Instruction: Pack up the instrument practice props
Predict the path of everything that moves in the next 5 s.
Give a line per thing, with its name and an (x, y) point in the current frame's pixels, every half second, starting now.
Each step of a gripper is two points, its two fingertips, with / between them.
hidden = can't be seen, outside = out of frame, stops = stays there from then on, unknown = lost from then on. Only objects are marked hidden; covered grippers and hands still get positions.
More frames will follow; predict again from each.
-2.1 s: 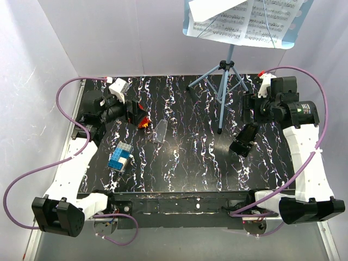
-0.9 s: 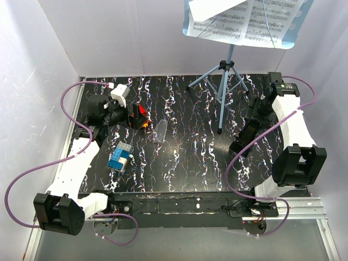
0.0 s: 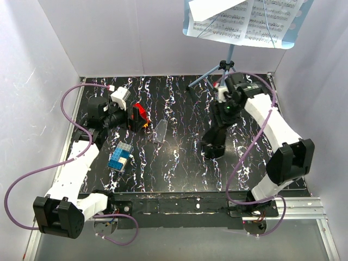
black pyramid metronome: (215, 141) (176, 146) (176, 148) stops
left gripper: (136, 133)/(146, 122) (133, 145)/(146, 133) (156, 145)/(164, 126) (172, 145)/(178, 128) (174, 144)/(180, 133) stops
right gripper: (223, 129)/(213, 125) (182, 131)/(172, 126) (207, 141)/(193, 135) (222, 150)/(206, 144) (212, 154)/(197, 149) (204, 154)/(190, 150) (201, 152)/(189, 149) (200, 151)/(187, 147) (199, 149)/(187, 145) (197, 147)/(186, 145) (196, 146)/(186, 144)

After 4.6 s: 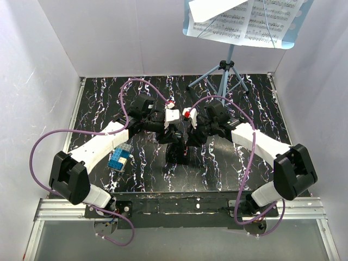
black pyramid metronome: (177, 149) (177, 149) (177, 149) (177, 149) (177, 149) (177, 149) (179, 145) (185, 136) (190, 127) stops
left gripper: (176, 142)/(181, 135) (176, 142)/(181, 135) (175, 143)/(180, 135) (175, 143)/(180, 135) (169, 143)/(176, 136) (158, 149)/(168, 141) (152, 152)/(163, 145) (153, 148)/(163, 145) (154, 143)/(163, 145) (154, 139)/(165, 141) (154, 138)/(166, 140)
right gripper: (197, 147)/(186, 145) (196, 146)/(186, 144) (197, 147)/(187, 145) (199, 149)/(187, 146) (200, 148)/(186, 144) (193, 145)/(179, 138) (189, 140)/(175, 131) (194, 129)/(181, 120) (197, 118)/(184, 109) (202, 121)/(189, 113) (206, 125)/(193, 120)

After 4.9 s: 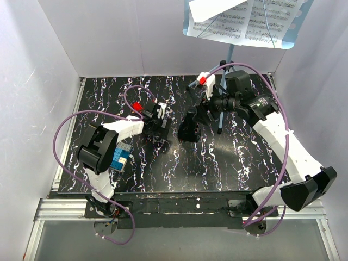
clear plastic metronome cover: (160, 132) (161, 149) (161, 156) (161, 156) (161, 155) (157, 154) (156, 154) (154, 153) (161, 136) (170, 115) (187, 98)
left gripper: (154, 136)/(166, 139) (154, 150)/(166, 152) (139, 144)/(149, 143) (118, 127)/(124, 121) (119, 133)/(125, 126) (121, 135)/(127, 128) (122, 135)/(128, 128) (122, 135)/(128, 128) (124, 134)/(133, 127) (137, 128)/(143, 117) (168, 114)/(163, 96)
right gripper: (207, 124)/(194, 118) (196, 134)/(183, 131) (182, 143)/(168, 143) (168, 151)/(153, 153) (168, 152)/(154, 152) (163, 150)/(149, 153) (160, 149)/(147, 153) (158, 149)/(146, 153) (164, 131)/(154, 134) (171, 112)/(167, 110) (182, 100)/(188, 88)

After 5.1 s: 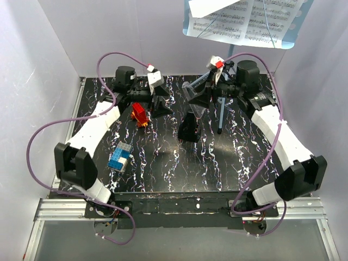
black pyramid metronome: (190, 127) (190, 127) (190, 127) (190, 127) (190, 127) (190, 127) (190, 127) (189, 128) (186, 133) (173, 147) (167, 154)
clear plastic metronome cover: (194, 100) (192, 88) (189, 86) (189, 87) (197, 90) (212, 106) (217, 117) (217, 127) (213, 133) (201, 147) (189, 143)
left gripper: (172, 113)/(169, 95) (189, 107)/(185, 89) (179, 112)/(188, 101) (176, 114)/(187, 104) (171, 120)/(184, 113) (180, 126)/(190, 121) (186, 126)/(193, 117) (186, 125)/(193, 117) (183, 128)/(190, 121) (171, 141)/(178, 135) (163, 150)/(171, 143)
right gripper: (189, 102)/(195, 90) (190, 94)/(187, 86) (190, 93)/(183, 85) (190, 93)/(183, 86) (197, 95)/(190, 88) (208, 108)/(211, 97) (212, 119)/(218, 107) (213, 130)/(219, 117) (211, 138)/(213, 123) (197, 151)/(198, 137) (187, 146)/(188, 132)

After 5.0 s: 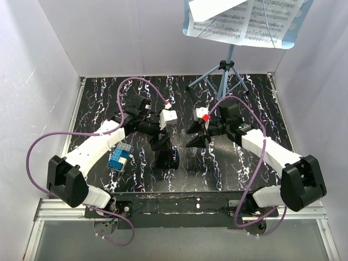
clear plastic metronome cover: (189, 143) (179, 146) (175, 145) (175, 147) (174, 148) (173, 149) stops
right gripper: (186, 146)/(187, 132) (177, 149)/(179, 135) (174, 148)/(175, 134) (173, 150)/(175, 136) (173, 151)/(174, 138) (172, 152)/(173, 138) stops

